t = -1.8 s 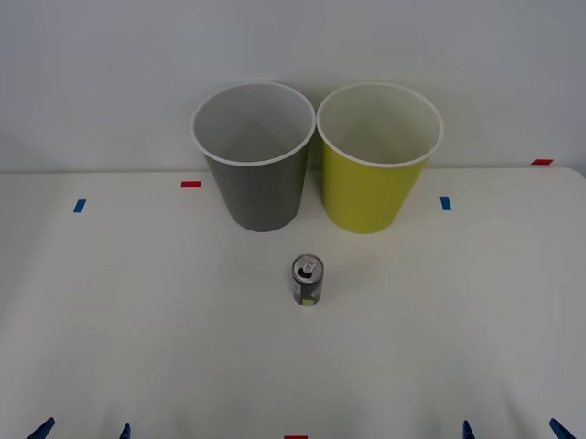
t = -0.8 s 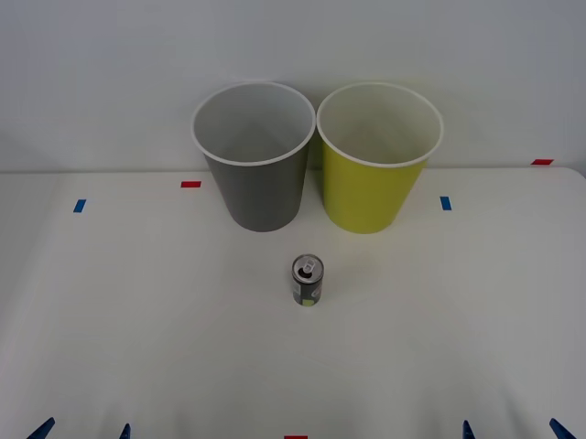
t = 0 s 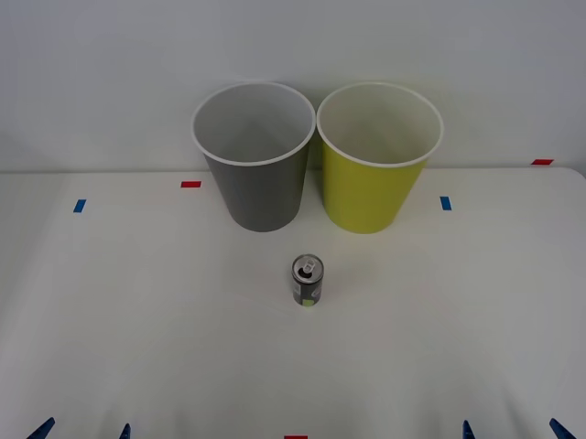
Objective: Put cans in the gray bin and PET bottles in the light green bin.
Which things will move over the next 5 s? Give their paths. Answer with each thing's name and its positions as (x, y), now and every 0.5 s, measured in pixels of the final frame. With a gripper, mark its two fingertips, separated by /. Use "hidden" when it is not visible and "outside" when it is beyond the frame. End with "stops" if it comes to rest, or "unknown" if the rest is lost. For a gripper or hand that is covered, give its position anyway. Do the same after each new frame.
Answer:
robot's left gripper: (125, 429)/(55, 422) (126, 429)/(56, 422) (129, 426)/(62, 408) (159, 396)/(101, 366) (199, 362)/(146, 328) (243, 341)/(195, 305) (269, 324)/(221, 289) (284, 311)/(238, 277) (306, 307)/(259, 273) (317, 300)/(269, 266) (332, 290)/(284, 259)

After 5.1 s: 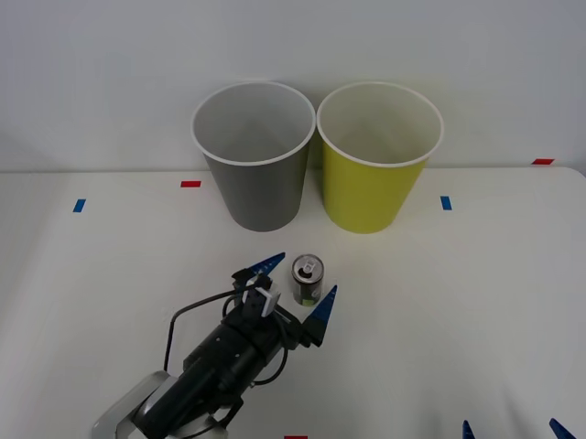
small black drink can: (308, 280) (308, 280) (308, 280) (302, 276) (286, 262) (268, 246) (243, 213) (219, 173) (211, 114) (237, 83) (246, 78)
robot's left gripper: (334, 288)/(286, 257) (340, 285)/(292, 255) (333, 278)/(301, 258) (312, 264)/(310, 262) (298, 250)/(296, 249) (277, 233)/(275, 232) (248, 199)/(246, 198) (227, 156)/(225, 155) (223, 97)/(220, 96) (249, 66)/(247, 65) (266, 60)/(264, 59)

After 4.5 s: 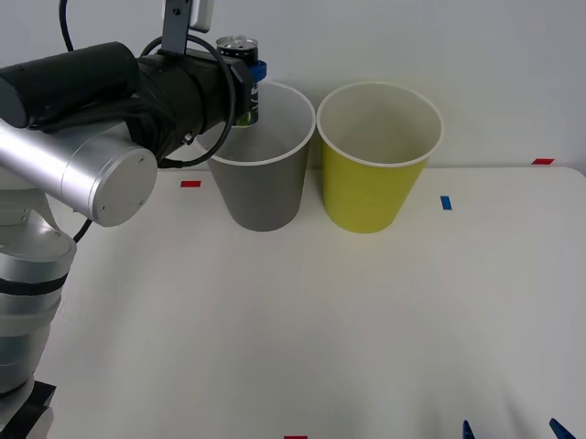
small black drink can: (239, 81) (246, 78) (253, 74) (261, 97) (268, 153) hidden hidden hidden hidden hidden hidden
robot's left gripper: (252, 64)/(249, 64) (266, 60)/(264, 59) (267, 56)/(265, 56) (271, 56)/(261, 53) (291, 61)/(234, 45) (264, 49)/(197, 27) (223, 119)/(154, 96) (198, 204)/(133, 184) (184, 262)/(121, 246) (185, 294)/(126, 281) (168, 351)/(108, 339)

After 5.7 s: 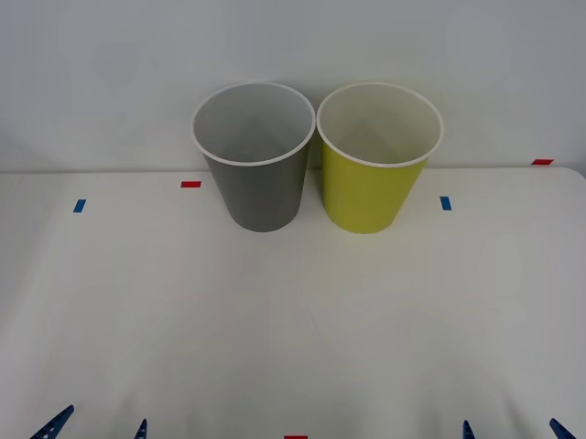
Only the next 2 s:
robot's left gripper: (141, 425)/(73, 412) outside/(62, 429) stops

